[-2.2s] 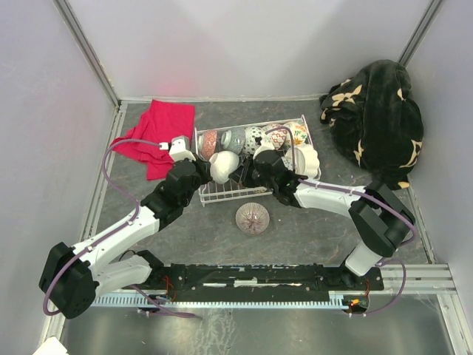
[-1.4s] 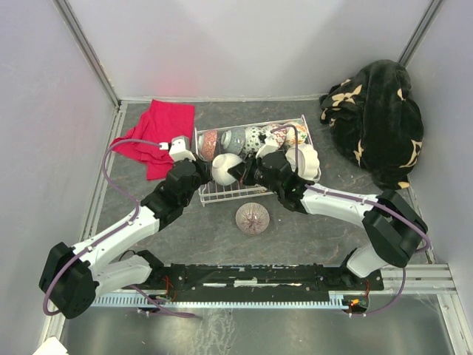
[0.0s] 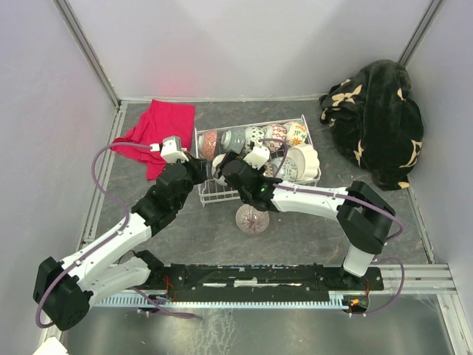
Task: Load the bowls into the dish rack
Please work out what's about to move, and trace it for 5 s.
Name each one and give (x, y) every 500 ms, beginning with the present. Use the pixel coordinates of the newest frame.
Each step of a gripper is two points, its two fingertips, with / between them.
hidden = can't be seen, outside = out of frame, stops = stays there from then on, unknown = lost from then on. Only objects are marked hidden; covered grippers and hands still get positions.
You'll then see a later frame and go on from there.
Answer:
plain white bowl: (224, 169) (223, 168) (221, 167) (226, 170) (225, 170) (223, 173) (217, 174) hidden hidden hidden (292, 219)
brown lattice-patterned bowl: (265, 169) (265, 169) (264, 169) (266, 167) (260, 162) (255, 163) (252, 164) stops
robot's right gripper: (219, 166)/(240, 175) (220, 164)/(237, 171) (220, 165)/(229, 168) (218, 167)/(220, 167) (216, 168)/(216, 168) (216, 170)/(216, 170) (208, 170)/(208, 170) (215, 179)/(215, 179) (270, 215)/(270, 215) (278, 224)/(280, 223) (253, 216)/(267, 209)

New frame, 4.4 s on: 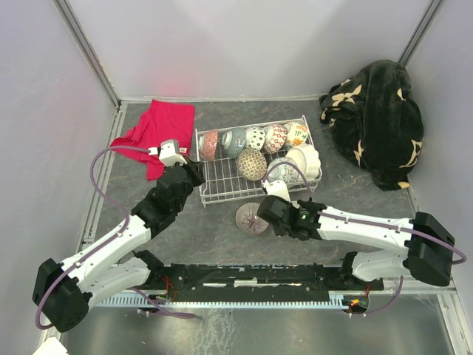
brown lattice-patterned bowl: (251, 164) (251, 164) (251, 164) hidden (251, 164) (251, 166) (246, 168) (242, 169) (240, 169) (241, 170) (244, 171)
robot's right gripper: (279, 224)/(279, 224) (258, 221)/(272, 213) (233, 182)/(247, 175) (227, 171)/(240, 166) (236, 169)/(242, 167) (237, 170)/(237, 170) (235, 166)/(235, 166) (236, 164)/(236, 164) (241, 166)/(241, 166) (242, 167)/(242, 167) (247, 169)/(247, 169)

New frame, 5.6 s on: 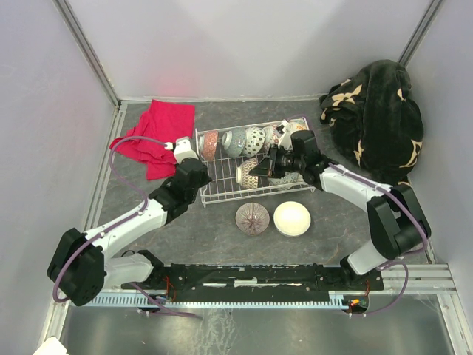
purple striped bowl: (252, 219) (252, 219) (252, 219) (252, 219) (252, 219) (252, 219) (252, 219) (252, 219) hidden (241, 176) (235, 170)
brown lattice-patterned bowl: (248, 173) (258, 175) (264, 175) (269, 175) stops
robot's right gripper: (254, 173)/(254, 173) (264, 174)/(266, 174) (273, 174)/(278, 175) (288, 179)/(297, 180) (278, 227)/(288, 224) (251, 237)/(261, 230) (239, 233)/(247, 226) (243, 229)/(243, 229) (244, 216)/(244, 216) (233, 170)/(233, 170) (235, 165)/(235, 165)

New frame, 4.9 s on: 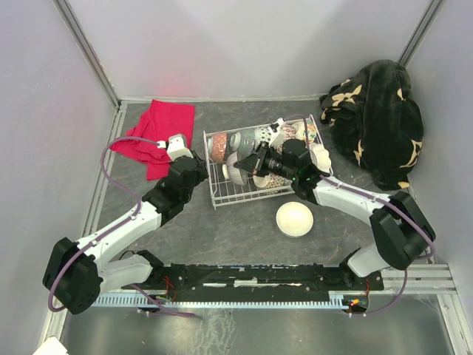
purple striped bowl: (235, 169) (232, 172) (231, 174) (232, 176) (233, 177) (237, 179) (241, 179) (245, 180) stops
robot's right gripper: (235, 165)/(235, 165) (235, 167)/(235, 167) (235, 169)/(235, 169) (236, 171)/(236, 171) (240, 172)/(240, 172) (245, 174)/(245, 174) (253, 177)/(256, 177) (264, 188)/(272, 188) (275, 229)/(283, 226) (279, 228)/(284, 226) (277, 228)/(279, 227)

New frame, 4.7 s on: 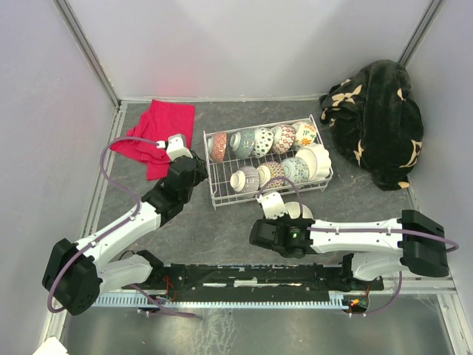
plain white bowl: (294, 219) (294, 222) (272, 204) (250, 187) (228, 169) (226, 169) (225, 171) stops
robot's left gripper: (198, 162)/(203, 161) (198, 162)/(203, 161) (198, 162)/(203, 161) (198, 162)/(203, 160) (198, 162)/(202, 161) (193, 163)/(196, 162) (193, 164)/(197, 163) (201, 165)/(201, 165) (204, 167)/(204, 167) (194, 170)/(212, 167) (210, 174)/(225, 172)
robot's right gripper: (278, 228)/(283, 226) (277, 227)/(277, 227) (267, 221)/(267, 221) (243, 191)/(243, 191) (229, 163)/(229, 163) (229, 160)/(229, 160) (230, 164)/(230, 164) stops

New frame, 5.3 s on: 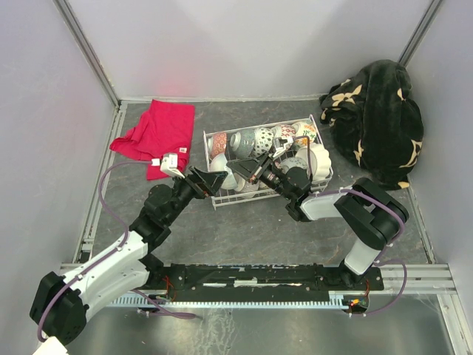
robot's left gripper: (212, 174)/(226, 172) (212, 172)/(226, 171) (212, 172)/(226, 170) (212, 169)/(227, 167) (213, 168)/(228, 166) (217, 172)/(232, 170) (229, 169)/(241, 172) (229, 170)/(241, 173) (224, 168)/(235, 171) (201, 165)/(218, 163) (186, 167)/(206, 163)
robot's right gripper: (227, 164)/(227, 164) (226, 164)/(226, 164) (225, 166)/(225, 166) (226, 170)/(226, 170) (228, 172)/(228, 172) (233, 187)/(233, 187) (231, 191)/(231, 191) (234, 196)/(235, 196) (249, 197)/(252, 196) (305, 197)/(316, 196) (332, 195)/(348, 198)

